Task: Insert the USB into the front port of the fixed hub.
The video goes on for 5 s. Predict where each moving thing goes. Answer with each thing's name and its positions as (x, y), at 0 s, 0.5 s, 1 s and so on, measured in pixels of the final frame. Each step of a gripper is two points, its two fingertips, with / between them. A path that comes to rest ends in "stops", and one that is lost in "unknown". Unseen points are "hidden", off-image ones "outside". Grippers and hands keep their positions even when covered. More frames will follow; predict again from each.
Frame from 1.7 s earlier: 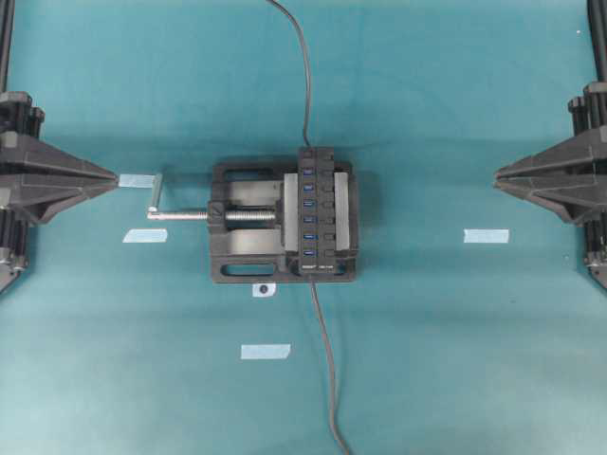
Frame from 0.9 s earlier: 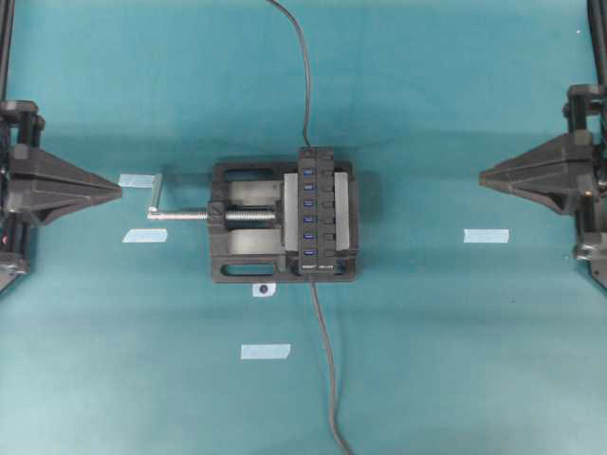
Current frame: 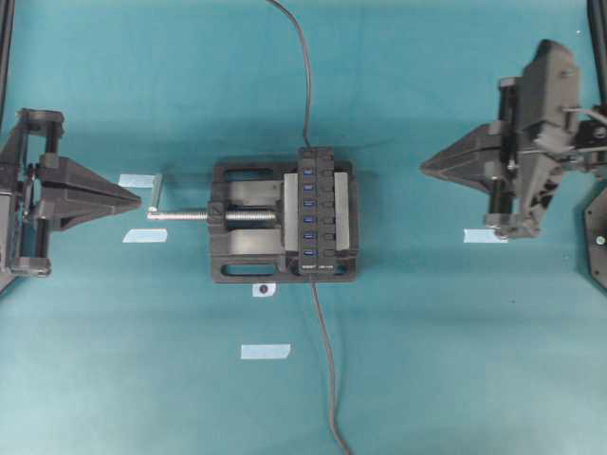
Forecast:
robot's right gripper: (413, 161)/(413, 161) (387, 159)/(387, 159) (367, 151)/(367, 151) (352, 140)/(352, 139) (326, 139)/(326, 139) (313, 138)/(313, 138) (310, 138)/(310, 138) (300, 137)/(302, 129) (294, 165)/(306, 114) (294, 166)/(305, 116) (288, 167)/(299, 118)

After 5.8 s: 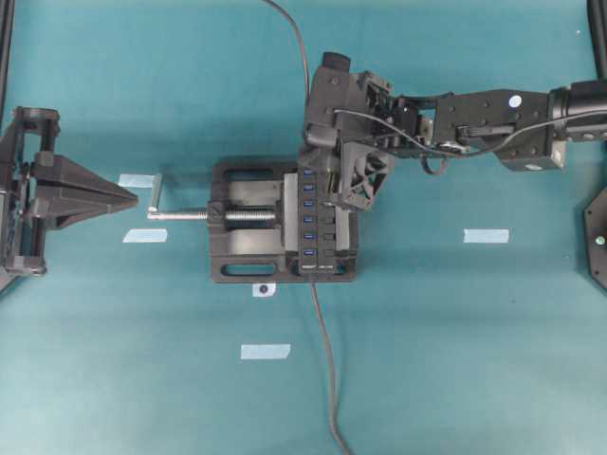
black USB plug with cable: (307, 154) (307, 154) (306, 154) (309, 168) (312, 185) (313, 205) (312, 225) (308, 243) (305, 250) stops
robot's right gripper: (286, 152)/(289, 138) (287, 146)/(288, 142) (286, 147)/(287, 142) (293, 160)/(294, 156) (293, 173)/(294, 169) (294, 201)/(295, 196) (294, 220)/(295, 215) (290, 236)/(291, 231) (284, 243)/(285, 238) (284, 242)/(285, 237) (286, 236)/(287, 232)

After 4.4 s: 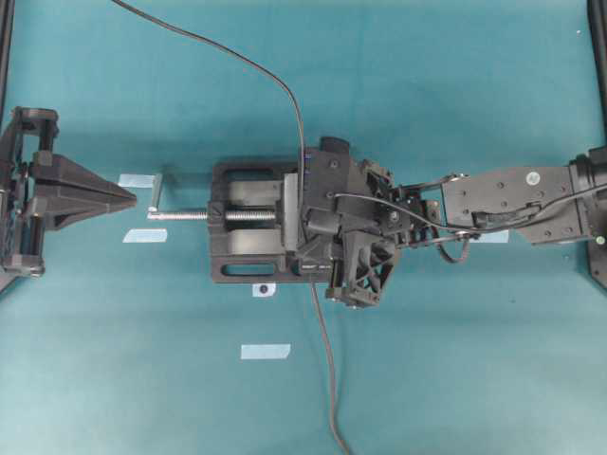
robot's right gripper: (284, 243)/(285, 239) (287, 239)/(288, 234) (286, 236)/(287, 231) (286, 236)/(286, 232) (286, 237)/(287, 232) (291, 236)/(292, 232) (294, 237)/(295, 232) (289, 238)/(290, 233) (290, 240)/(290, 236) (289, 245)/(290, 240) (293, 247)/(294, 243)

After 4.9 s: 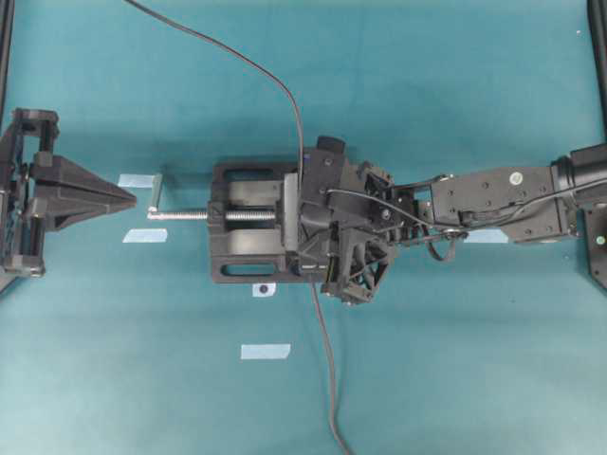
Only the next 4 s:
robot's right gripper: (293, 247)/(294, 243) (293, 247)/(294, 243) (291, 247)/(292, 243) (282, 254)/(285, 238) (281, 273)/(288, 232) (280, 265)/(288, 225) (295, 254)/(304, 214) (317, 249)/(325, 208) (338, 245)/(345, 203)

